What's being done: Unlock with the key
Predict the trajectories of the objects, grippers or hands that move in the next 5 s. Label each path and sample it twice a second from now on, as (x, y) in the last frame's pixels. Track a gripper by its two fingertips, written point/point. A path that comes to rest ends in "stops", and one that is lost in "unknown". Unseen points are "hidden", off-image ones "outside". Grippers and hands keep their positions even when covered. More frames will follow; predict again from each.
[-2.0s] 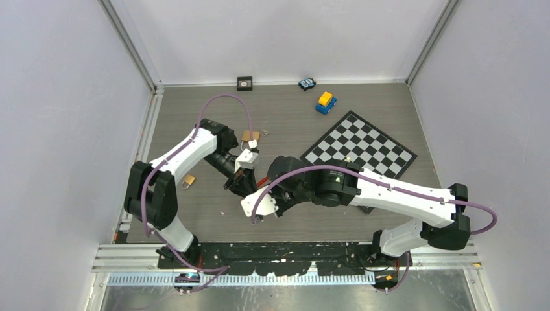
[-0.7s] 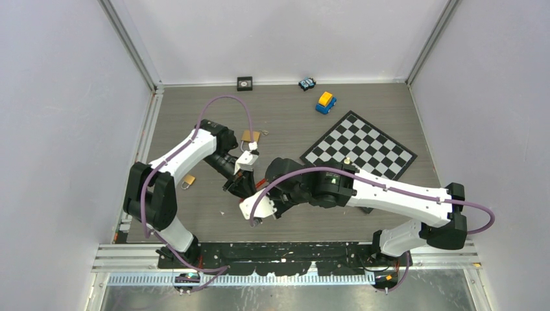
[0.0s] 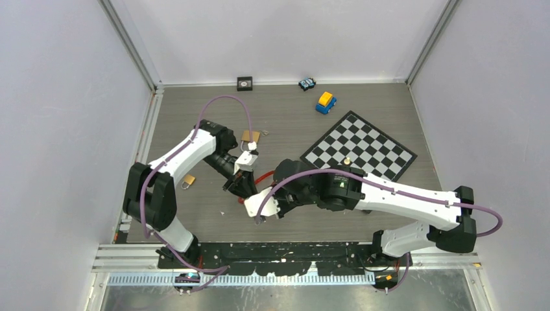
red cable lock: (259, 187) (261, 187) (261, 187) (261, 187) (260, 187) (258, 186) (255, 184) (255, 181) stops
robot's left gripper: (257, 199)/(256, 201) (258, 198)/(256, 200) (258, 197)/(256, 200) (258, 197)/(256, 200) (258, 198)/(256, 200) (256, 198)/(254, 200) (253, 197)/(251, 200) (256, 192)/(254, 194) (258, 186)/(256, 188) stops
robot's right gripper: (273, 192)/(273, 192) (275, 191)/(275, 191) (274, 191)/(274, 191) (273, 190)/(273, 190) (272, 191)/(272, 191) (270, 192)/(270, 192) (269, 192)/(269, 192) (273, 185)/(273, 185) (275, 181)/(275, 180) stops

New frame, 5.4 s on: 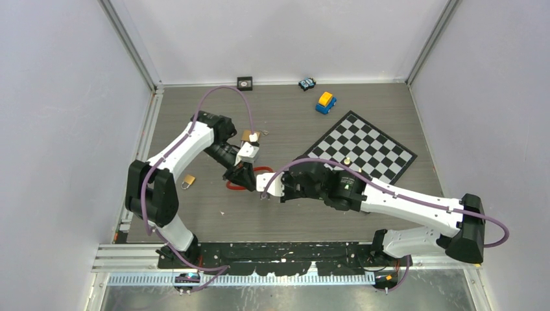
cable lock keys on a ring: hidden (281, 182) (280, 181) (277, 179) (275, 175) (274, 170) (273, 166) (272, 162) (270, 162) stops
robot's left gripper: (257, 187)/(255, 190) (259, 187)/(258, 189) (260, 187)/(258, 189) (259, 186)/(257, 189) (257, 179)/(256, 181) (257, 174)/(256, 176) (256, 172)/(255, 174) (255, 167)/(254, 170) (256, 163)/(252, 171) (255, 162)/(254, 173) (258, 159)/(258, 169)
robot's right gripper: (278, 180)/(278, 180) (281, 180)/(281, 180) (281, 178)/(281, 178) (278, 175)/(278, 175) (276, 171)/(276, 171) (275, 166)/(275, 166) (274, 164)/(274, 164) (274, 160)/(274, 160) (273, 159)/(273, 159) (269, 157)/(269, 157) (267, 155)/(267, 155)

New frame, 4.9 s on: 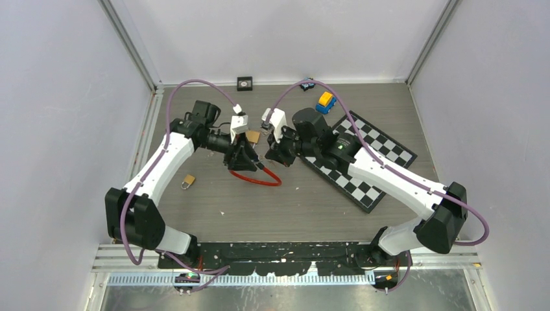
cable lock keys on a ring: (266, 161) (269, 163) (271, 165) (271, 172) (274, 173) (273, 172) (271, 170) (272, 165) (276, 156) stops
robot's left gripper: (258, 158)/(258, 169) (259, 161)/(259, 166) (261, 164)/(261, 169) (264, 170)/(264, 176) (266, 170)/(266, 176) (265, 171)/(265, 177) (266, 168)/(266, 174) (265, 164)/(266, 170) (266, 153)/(268, 159) stops
robot's right gripper: (268, 154)/(268, 154) (268, 155)/(268, 155) (269, 159)/(269, 159) (267, 165)/(267, 165) (267, 165)/(272, 152) (274, 164)/(279, 151) (272, 165)/(274, 160) (272, 160)/(272, 159) (275, 148)/(275, 148) (276, 145)/(277, 146) (283, 144)/(291, 145)

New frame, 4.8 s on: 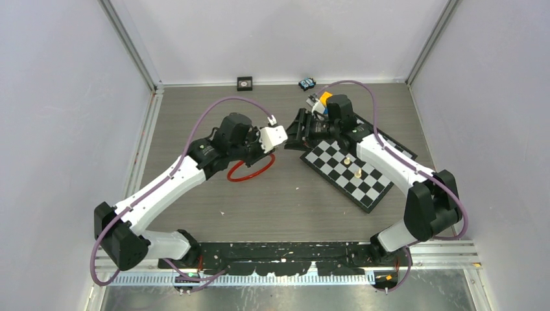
red cable lock: (252, 166) (253, 168) (261, 170) (269, 171) (272, 168) (267, 159) (262, 159) (261, 162) (260, 164) (257, 149) (257, 134)
cable lock keys on a ring: (278, 149) (279, 158) (278, 159) (277, 160) (273, 153) (265, 134) (263, 129) (266, 140) (267, 146) (263, 140) hidden
robot's left gripper: (263, 147)/(266, 153) (266, 152)/(268, 159) (266, 154)/(268, 160) (265, 160)/(267, 166) (264, 158)/(266, 165) (249, 123)/(253, 129) (255, 128)/(258, 135) (259, 140)/(261, 147) (259, 144)/(261, 150) (252, 144)/(253, 151) (235, 141)/(236, 148)
robot's right gripper: (277, 141)/(284, 147) (288, 147)/(295, 142) (280, 150)/(286, 147) (289, 160)/(295, 152) (295, 154)/(301, 145) (298, 152)/(306, 143) (297, 160)/(304, 148) (294, 171)/(296, 158) (295, 168)/(296, 158) (293, 157)/(293, 154) (289, 123)/(290, 120)

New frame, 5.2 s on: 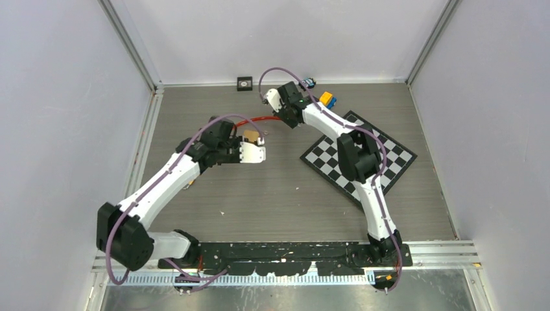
robot's left gripper: (233, 147)/(233, 153) (235, 155)/(234, 160) (238, 167)/(236, 173) (235, 167)/(233, 176) (235, 159)/(231, 179) (220, 143)/(225, 169) (201, 135)/(222, 151) (207, 153)/(223, 160) (210, 143)/(218, 150) (211, 149)/(217, 155) (214, 154)/(214, 154)
robot's right gripper: (291, 123)/(292, 121) (296, 120)/(298, 118) (296, 124)/(298, 122) (296, 124)/(299, 122) (296, 126)/(301, 121) (293, 124)/(305, 111) (299, 124)/(316, 112) (309, 167)/(322, 153) (309, 169)/(319, 157) (309, 171)/(319, 159) (310, 174)/(319, 162)

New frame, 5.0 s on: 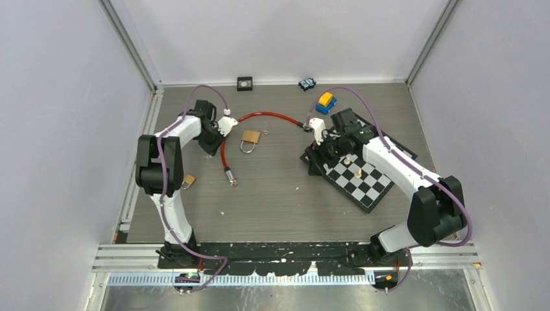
small silver key: (209, 156) hidden hidden hidden hidden (280, 197) stops
small brass padlock: (188, 181) (188, 181) hidden hidden (188, 181) hidden hidden (190, 181) (197, 179) (204, 178) (208, 177)
robot's left gripper: (214, 153)/(214, 154) (232, 146)/(232, 146) (284, 190)/(284, 191) (285, 183)/(285, 184) (285, 191)/(287, 199) (245, 152)/(257, 170) (168, 173)/(190, 179) (175, 173)/(194, 179) (181, 175)/(193, 181) (190, 180)/(197, 184) (245, 169)/(248, 177)
robot's right gripper: (310, 173)/(319, 162) (310, 174)/(319, 163) (330, 154)/(343, 148) (326, 153)/(336, 147) (325, 154)/(335, 147) (325, 154)/(334, 148) (324, 156)/(333, 151) (323, 158)/(332, 153) stops

